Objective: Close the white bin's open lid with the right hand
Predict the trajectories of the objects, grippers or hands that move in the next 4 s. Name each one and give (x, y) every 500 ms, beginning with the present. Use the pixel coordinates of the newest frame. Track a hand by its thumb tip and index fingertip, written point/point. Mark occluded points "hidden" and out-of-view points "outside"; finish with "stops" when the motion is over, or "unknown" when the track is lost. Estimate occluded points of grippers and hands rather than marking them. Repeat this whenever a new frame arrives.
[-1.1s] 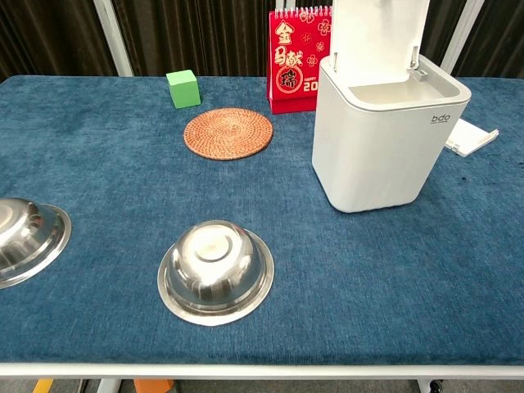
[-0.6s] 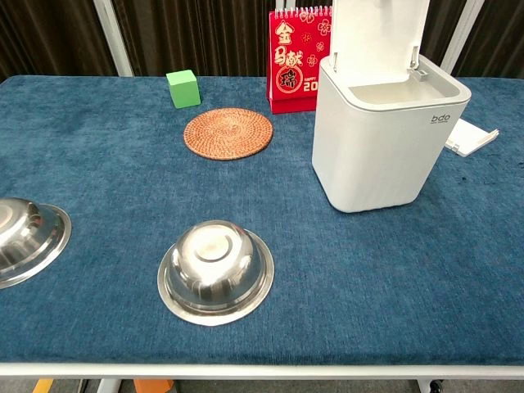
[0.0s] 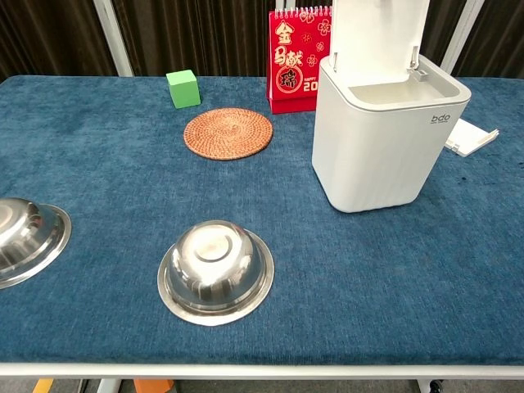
white bin lid: (379, 36) (379, 36) (380, 36) (383, 35) (394, 42) (396, 75) stops
right black robot hand: outside outside outside outside outside (455, 63)/(415, 79) (454, 68)/(419, 82) (475, 34)/(454, 43) outside

